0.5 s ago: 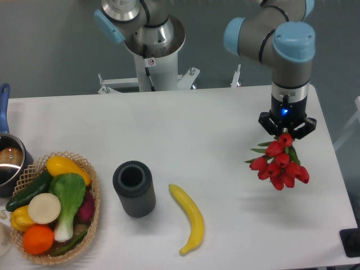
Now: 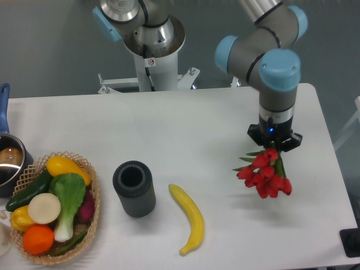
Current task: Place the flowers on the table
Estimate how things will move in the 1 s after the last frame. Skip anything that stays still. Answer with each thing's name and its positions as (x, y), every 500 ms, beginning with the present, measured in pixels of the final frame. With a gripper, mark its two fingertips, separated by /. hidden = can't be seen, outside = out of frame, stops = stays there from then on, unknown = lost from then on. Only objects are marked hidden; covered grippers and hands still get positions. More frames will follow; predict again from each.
red tulip bouquet: (266, 169) (249, 182) (244, 198)
robot gripper: (270, 148)/(278, 150) (251, 161)/(263, 164) (232, 167)/(262, 177)

